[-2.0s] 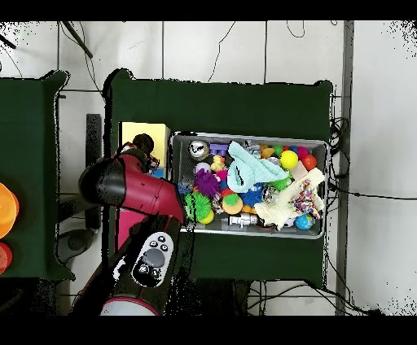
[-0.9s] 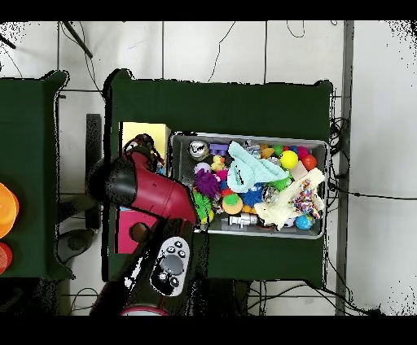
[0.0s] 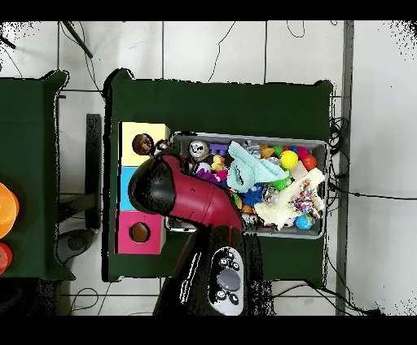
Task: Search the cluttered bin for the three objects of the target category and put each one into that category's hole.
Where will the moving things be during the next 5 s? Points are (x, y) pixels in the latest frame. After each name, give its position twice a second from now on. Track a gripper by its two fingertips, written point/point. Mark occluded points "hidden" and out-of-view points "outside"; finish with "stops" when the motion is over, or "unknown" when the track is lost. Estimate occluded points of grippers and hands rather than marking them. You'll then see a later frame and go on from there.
gripper: (181, 146)/(181, 146) (199, 147)/(212, 151) (209, 156)/(222, 159) (216, 160)/(230, 162) (241, 167)/(256, 168) (254, 172)/(268, 173) (254, 176)/(268, 176) (257, 176)/(271, 175) (271, 174)/(285, 174) (276, 168)/(290, 168) (276, 164)/(290, 163)

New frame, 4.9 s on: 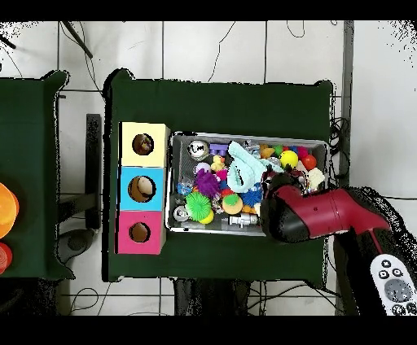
gripper: (276, 165)/(290, 164) (280, 163)/(295, 161) (283, 168)/(297, 166) (282, 179)/(294, 176) (301, 184)/(315, 182) (320, 191)/(334, 190) (296, 189)/(309, 186) (289, 187)/(302, 183) (292, 188)/(305, 184) (295, 190)/(308, 187) (300, 192)/(312, 190)

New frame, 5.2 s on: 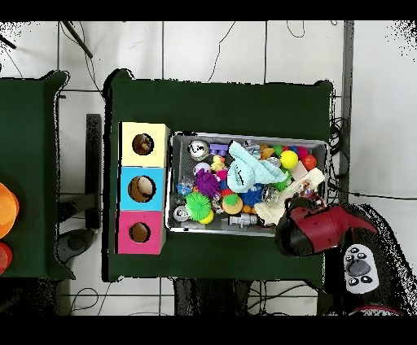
gripper: (302, 193)/(315, 191) (305, 198)/(318, 197) (297, 197)/(310, 197) (298, 191)/(300, 191) (301, 189)/(301, 189) (295, 189)/(308, 190) (294, 188)/(307, 189) (297, 190)/(310, 191) (300, 203)/(313, 205) (303, 216)/(316, 218) (302, 221)/(315, 223)

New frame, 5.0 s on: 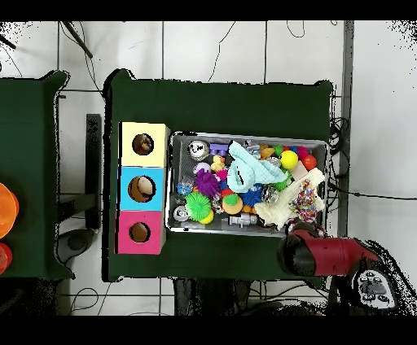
gripper: (302, 221)/(315, 223) (302, 220)/(315, 222) (308, 210)/(321, 213) (313, 201)/(327, 204) (300, 198)/(314, 200) (288, 203)/(301, 204) (291, 208)/(303, 210) (291, 208)/(304, 210) (291, 208)/(304, 210) (297, 207)/(297, 207) (295, 206)/(300, 207)

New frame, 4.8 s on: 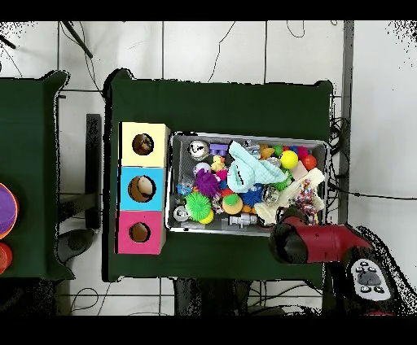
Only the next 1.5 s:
gripper: (297, 207)/(297, 207) (293, 205)/(306, 207) (293, 203)/(305, 204) (296, 196)/(309, 198)

